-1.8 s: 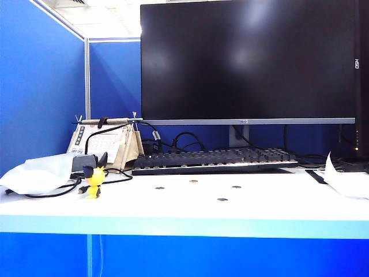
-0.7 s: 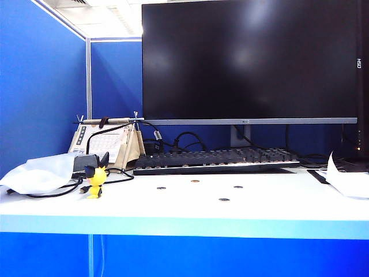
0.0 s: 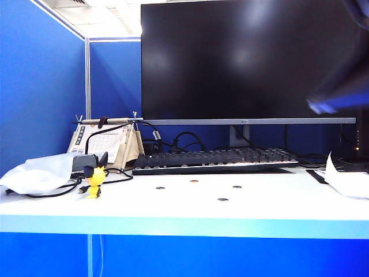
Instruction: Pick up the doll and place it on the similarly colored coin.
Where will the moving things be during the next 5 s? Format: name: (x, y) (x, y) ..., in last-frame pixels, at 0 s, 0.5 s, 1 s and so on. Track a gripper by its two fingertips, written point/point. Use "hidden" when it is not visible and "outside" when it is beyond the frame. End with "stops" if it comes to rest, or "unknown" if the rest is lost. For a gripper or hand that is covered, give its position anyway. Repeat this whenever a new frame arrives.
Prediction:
robot's left gripper: outside outside/(17, 150) (23, 126)/(80, 119) (69, 139)/(114, 136) (60, 143)/(106, 140) (72, 173)/(116, 172) (75, 179)/(118, 178) (69, 173)/(111, 172) (81, 179)/(121, 178) (87, 183)/(113, 182) (94, 183)/(106, 182)
robot's right gripper: (316, 104)/(316, 104) (275, 90)/(283, 93) (268, 88)/(280, 96) (267, 89)/(281, 99) (267, 89)/(281, 99) (267, 90)/(281, 100) (267, 90)/(281, 100) (270, 92)/(284, 102) (269, 88)/(283, 97) stops

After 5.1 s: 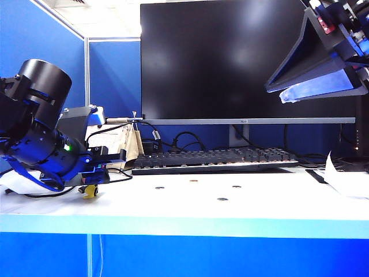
yellow and black doll: (93, 177) (98, 159) (131, 125) (167, 120) (193, 146) (195, 158) (193, 164) (189, 165) (186, 161) (188, 165) (190, 167)
robot's left gripper: (94, 183)/(106, 182) (97, 171)/(109, 170) (135, 115)/(145, 114) (172, 117)/(181, 116) (204, 145)/(213, 143) (196, 160)/(206, 159) (197, 170)/(206, 168) (194, 165)/(204, 165) (189, 163)/(198, 162) (191, 168)/(200, 168) (194, 169)/(203, 168)
robot's right gripper: (269, 89)/(283, 97) (275, 111)/(289, 119) (269, 95)/(283, 104) (265, 83)/(279, 92) (265, 83)/(279, 92) (265, 83)/(279, 93) (265, 84)/(279, 94) (264, 92)/(278, 101) (255, 105)/(269, 114) stops

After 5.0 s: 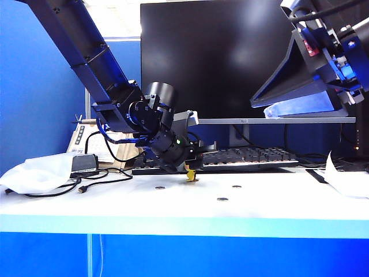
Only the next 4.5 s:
yellow and black doll: (190, 167) (193, 167) (196, 168) (209, 172) (213, 174) stops
robot's left gripper: (194, 169)/(203, 168) (191, 169)/(210, 167) (189, 168)/(213, 165) (189, 154)/(213, 152) (187, 133)/(209, 130) (166, 85)/(166, 85) (52, 27)/(53, 27) outside outside outside
robot's right gripper: (254, 104)/(267, 114) (254, 104)/(267, 114) (254, 104)/(267, 114) (254, 104)/(267, 114) (253, 102)/(267, 112) (292, 32)/(301, 40) outside outside outside outside

